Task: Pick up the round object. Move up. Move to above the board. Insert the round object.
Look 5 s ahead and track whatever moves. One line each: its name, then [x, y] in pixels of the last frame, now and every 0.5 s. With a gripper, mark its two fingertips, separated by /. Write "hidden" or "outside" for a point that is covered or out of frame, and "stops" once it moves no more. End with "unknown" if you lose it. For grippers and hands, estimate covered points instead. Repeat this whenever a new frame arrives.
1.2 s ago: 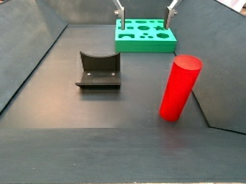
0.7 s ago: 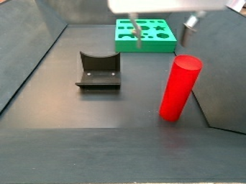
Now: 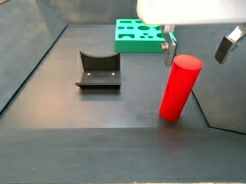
red cylinder: [180, 88] [180, 88] [181, 87] [183, 87] [185, 80] [188, 72] [191, 61] [199, 38] [206, 14] [194, 5] [178, 4]
gripper: [170, 63]/[214, 61] [169, 73]/[210, 69] [166, 84]/[204, 79] [176, 81]/[193, 79] [175, 81]/[192, 79] [177, 75]/[196, 73] [183, 55]/[203, 53] [194, 23]/[217, 23] outside outside outside

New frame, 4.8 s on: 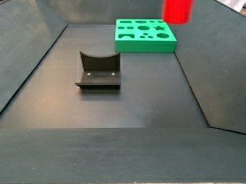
red cylinder: [178, 4] hidden hidden hidden [145, 1] [145, 3] [148, 7] [146, 10] [145, 11] [146, 14] [146, 15]
gripper: outside outside outside outside outside outside outside outside [141, 1]/[151, 2] [141, 6]/[150, 7] [140, 12]/[149, 12]

